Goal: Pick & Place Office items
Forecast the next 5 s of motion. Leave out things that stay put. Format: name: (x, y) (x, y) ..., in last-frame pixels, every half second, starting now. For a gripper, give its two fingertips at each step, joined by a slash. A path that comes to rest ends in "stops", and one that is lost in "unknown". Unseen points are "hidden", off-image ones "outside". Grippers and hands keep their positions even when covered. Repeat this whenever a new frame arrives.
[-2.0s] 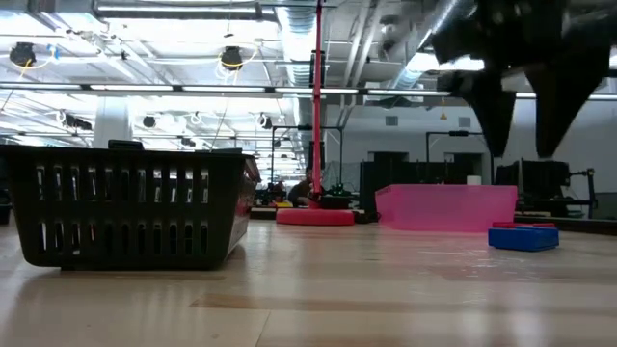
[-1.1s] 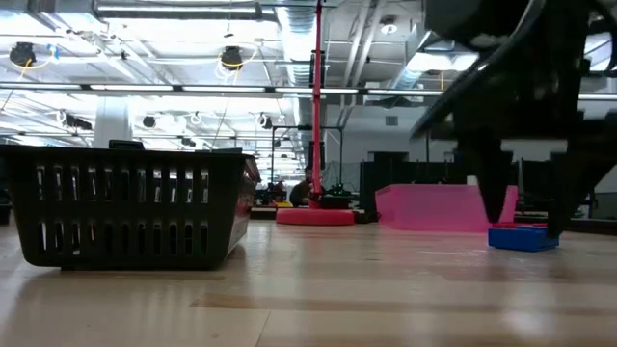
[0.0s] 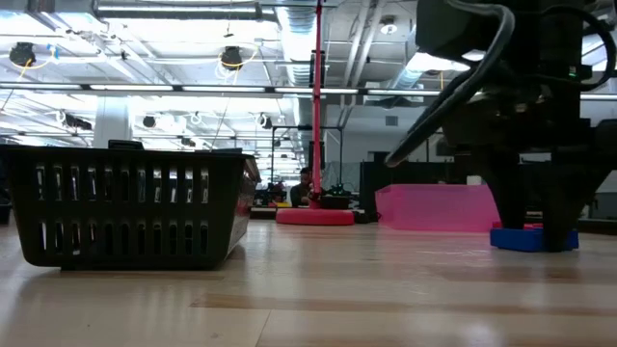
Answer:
blue digital timer: (534, 240) (446, 138) hidden hidden hidden (245, 0) hidden hidden hidden hidden hidden
robot's left gripper: outside (178, 32)/(148, 6) outside outside outside outside outside outside outside outside outside
robot's right gripper: (548, 263)/(520, 253) (457, 150)/(428, 154) outside outside outside outside outside outside outside outside outside

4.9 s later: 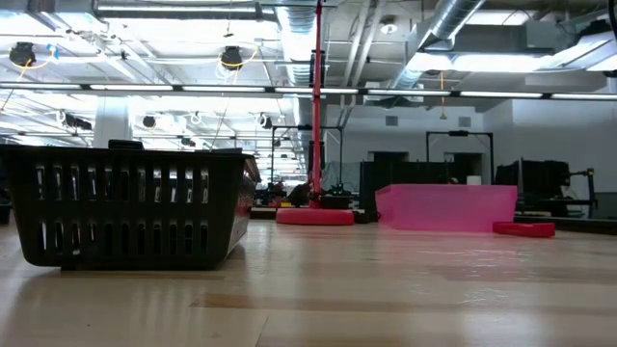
blue digital timer: hidden hidden (162, 0) (167, 53) (173, 117) (173, 146) (171, 173) (157, 189) stops
robot's left gripper: outside outside outside (146, 19)/(136, 1) (197, 119)/(187, 110) (169, 130)/(152, 120) (184, 156)/(174, 147) (188, 157)/(169, 140) outside outside outside
robot's right gripper: outside outside/(224, 13) (289, 56)/(282, 70) (444, 12)/(411, 33) outside outside outside outside (527, 15)/(529, 17) (504, 144)/(516, 140) (514, 206)/(528, 208)

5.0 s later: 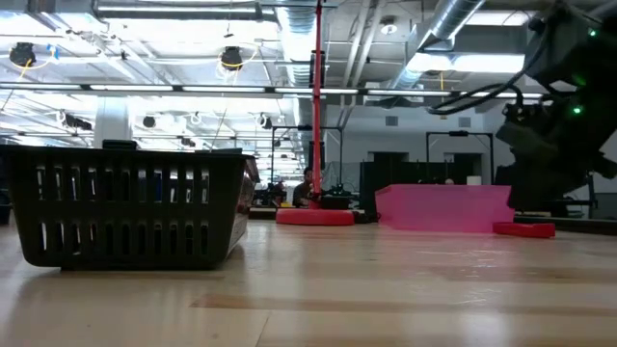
red digital timer: (523, 229) (518, 226) (512, 223) (505, 223) (498, 223) (488, 219) (440, 75) (277, 57) (235, 97) (208, 121) (194, 167)
black rectangular item: (120, 178) (120, 178) (120, 178) (120, 178) (120, 178) (120, 178) (120, 178) (120, 178) (120, 178) (120, 178) (100, 178)
robot's right gripper: (514, 206)/(528, 208) (513, 235)/(541, 232) (510, 234)/(535, 230) (501, 228)/(525, 230) (494, 225)/(519, 226) (501, 223)/(506, 224) (470, 94)/(470, 104) (278, 88)/(283, 97) (237, 133)/(244, 141) (228, 132)/(235, 140) (223, 126)/(237, 142)

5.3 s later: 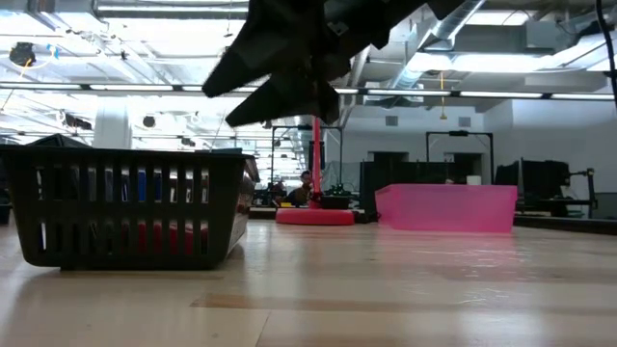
red box-shaped item: hidden hidden hidden hidden hidden hidden hidden hidden hidden (526, 128) (436, 149)
robot's right gripper: (211, 106)/(232, 131) (245, 109)/(262, 128) (415, 131)/(419, 134) outside outside outside outside outside outside (433, 113)/(442, 118) (417, 154)/(427, 157)

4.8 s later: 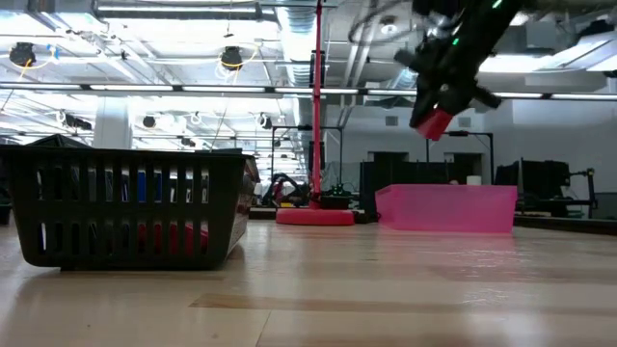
red box-shaped item: (434, 122) (439, 188) hidden hidden hidden hidden hidden hidden hidden hidden hidden
robot's left gripper: outside outside outside outside outside (8, 45)/outside outside outside outside (41, 10)/outside outside
robot's right gripper: (415, 128)/(425, 131) (421, 193)/(431, 194) (407, 159)/(434, 163) (399, 46)/(416, 72) outside/(423, 33) outside/(422, 24) outside/(427, 13) outside/(433, 5) outside outside/(443, 14) outside/(442, 15)

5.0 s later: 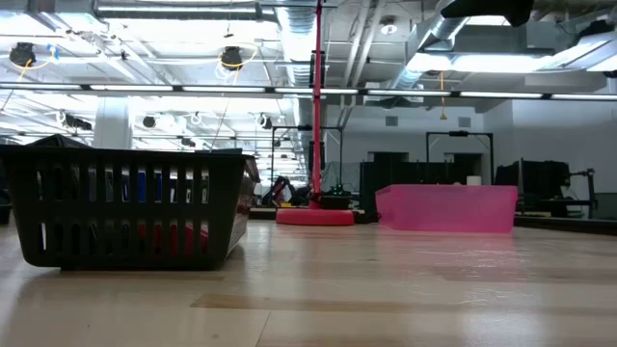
robot's left gripper: outside outside outside (58, 143)/(31, 135) (5, 147)/outside (4, 146)/outside outside outside outside outside outside
robot's right gripper: outside/(442, 15) outside/(440, 17) outside/(440, 16) outside/(441, 16) outside/(443, 17) outside/(445, 15) outside/(444, 18) outside/(440, 32) outside/(446, 5) stops

